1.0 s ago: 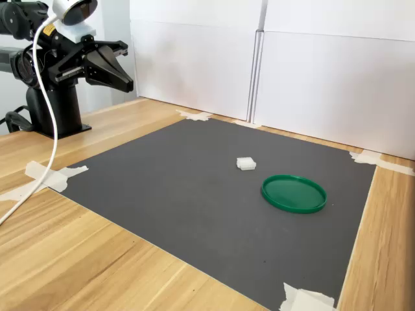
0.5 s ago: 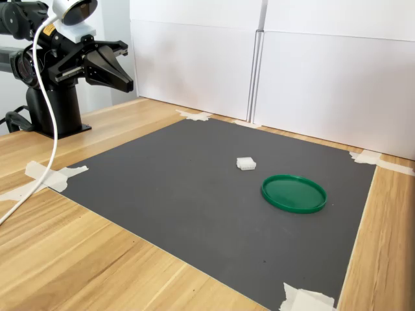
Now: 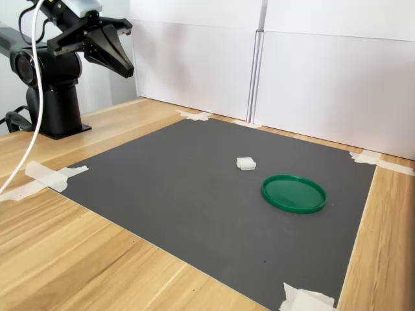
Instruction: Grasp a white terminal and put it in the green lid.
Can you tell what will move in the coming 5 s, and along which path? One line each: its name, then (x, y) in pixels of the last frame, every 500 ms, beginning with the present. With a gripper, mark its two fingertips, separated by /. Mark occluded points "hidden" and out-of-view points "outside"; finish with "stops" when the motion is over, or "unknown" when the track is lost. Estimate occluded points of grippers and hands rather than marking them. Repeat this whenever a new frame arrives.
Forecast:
gripper: (130, 75)/(130, 75) (165, 47)/(165, 47) (211, 47)/(211, 47) (215, 82)/(215, 82) (212, 94)/(217, 95) (217, 83)/(245, 89) (226, 104)/(255, 114) (233, 131)/(259, 145) (236, 140)/(262, 154) (235, 145)/(262, 159) (232, 155)/(260, 170)

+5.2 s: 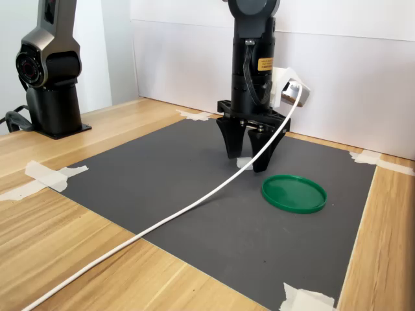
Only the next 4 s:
white terminal block: (246, 163) (247, 161) (248, 155) (289, 117) (293, 151) (289, 175) (286, 185) stops
gripper: (233, 156)/(261, 170) (232, 158)/(258, 174) (240, 157)/(251, 164) (284, 113)/(299, 116) (286, 152)/(299, 160) (284, 170)/(297, 179) (277, 165)/(306, 185) (341, 109)/(355, 109) outside

